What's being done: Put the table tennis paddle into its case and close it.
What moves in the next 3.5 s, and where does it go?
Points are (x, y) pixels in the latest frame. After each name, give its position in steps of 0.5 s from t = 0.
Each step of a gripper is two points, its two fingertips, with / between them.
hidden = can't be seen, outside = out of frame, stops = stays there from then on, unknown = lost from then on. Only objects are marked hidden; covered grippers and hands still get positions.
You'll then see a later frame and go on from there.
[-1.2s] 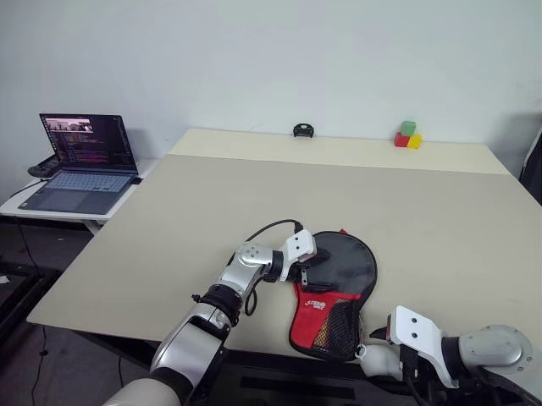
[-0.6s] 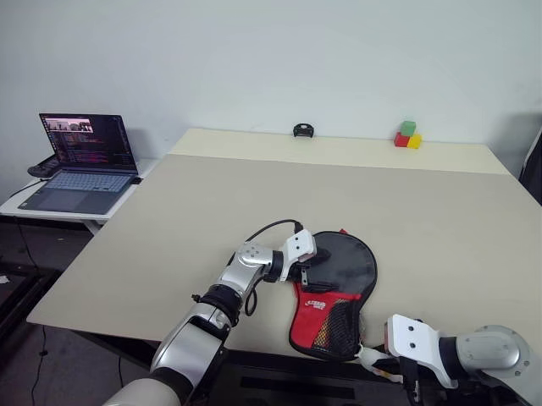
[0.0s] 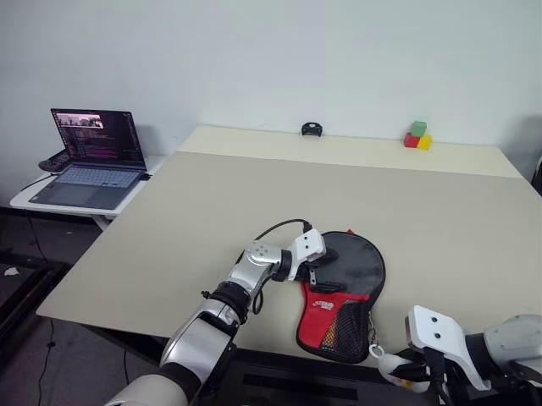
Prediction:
black and red paddle case: (341, 295) (347, 297) (351, 296) (351, 296) (352, 295) (353, 294) (349, 291) (342, 288)
white plush zipper charm: (404, 372) (401, 400) hidden hidden hidden (401, 367) (389, 393) (357, 373)
left gripper: (338, 255)/(346, 288) (344, 255)/(352, 288) (346, 254)/(356, 287) (348, 253)/(358, 286) (349, 252)/(359, 284) (348, 251)/(360, 283) (341, 243)/(354, 276) (317, 218)/(332, 249)
right gripper: (390, 355)/(389, 373) (380, 375)/(390, 402) (383, 404)/(385, 404) (364, 404)/(367, 404) (368, 392)/(369, 399) (382, 320)/(381, 350) (382, 250)/(376, 269) (383, 227)/(373, 241)

